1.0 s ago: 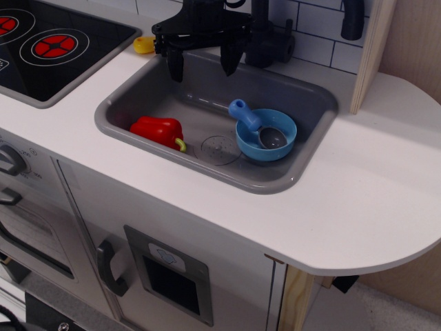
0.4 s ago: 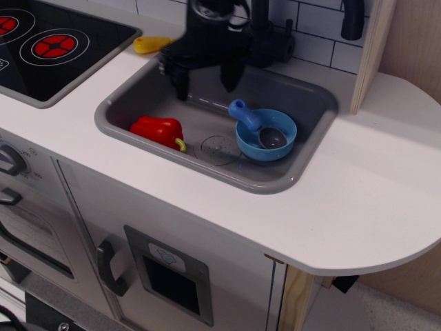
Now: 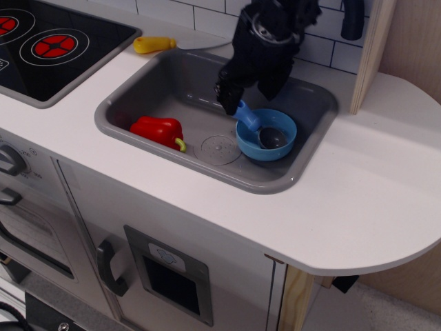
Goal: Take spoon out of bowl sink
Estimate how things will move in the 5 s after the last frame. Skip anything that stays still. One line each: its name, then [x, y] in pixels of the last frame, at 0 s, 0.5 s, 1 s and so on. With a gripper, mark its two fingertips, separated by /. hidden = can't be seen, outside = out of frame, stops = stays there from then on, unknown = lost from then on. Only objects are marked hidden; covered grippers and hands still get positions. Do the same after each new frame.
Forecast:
gray spoon with blue handle: [258, 126] [258, 126] [258, 126] [262, 124] [260, 127] [251, 108] [217, 113] [216, 124] [215, 134] [217, 140] [218, 139]
black robot gripper: [230, 114]/[269, 98] [224, 120]/[259, 103] [229, 119]/[258, 103] [238, 115]/[254, 105] [234, 118]/[252, 107] [224, 100]/[243, 88] [192, 103]/[212, 93] [192, 112]/[212, 103] [192, 122]/[212, 114] [187, 115]/[220, 104] [178, 105]/[218, 92]

